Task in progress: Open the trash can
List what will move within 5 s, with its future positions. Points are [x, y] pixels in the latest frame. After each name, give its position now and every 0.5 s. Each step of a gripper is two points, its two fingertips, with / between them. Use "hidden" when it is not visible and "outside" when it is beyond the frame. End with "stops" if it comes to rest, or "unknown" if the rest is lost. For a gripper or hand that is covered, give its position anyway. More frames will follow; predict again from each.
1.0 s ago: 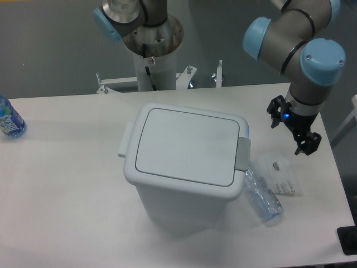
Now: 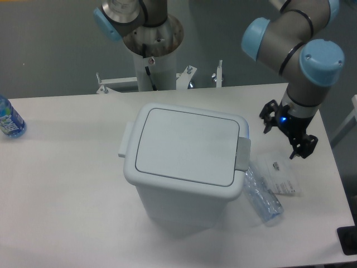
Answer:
white trash can lid: [187, 147] [187, 147] [187, 147] [187, 147] [187, 147] [187, 147] [187, 147] [187, 147] [187, 147] [187, 147] [143, 118]
gripper: [293, 156]/[269, 132] [281, 166]/[251, 147] [295, 169]/[259, 155] [309, 169]/[270, 158] [317, 164]/[276, 156] [306, 163]/[268, 159] [291, 162]/[252, 157] [286, 165]/[248, 160] stops

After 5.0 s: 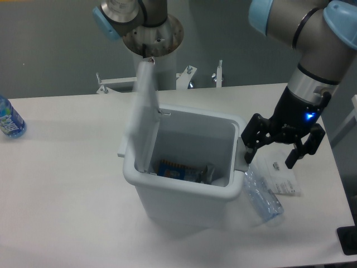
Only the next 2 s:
gripper: [286, 166]/[248, 161] [299, 159]/[261, 155] [317, 155]/[277, 145] [315, 152]/[279, 136] [316, 149]/[286, 128]

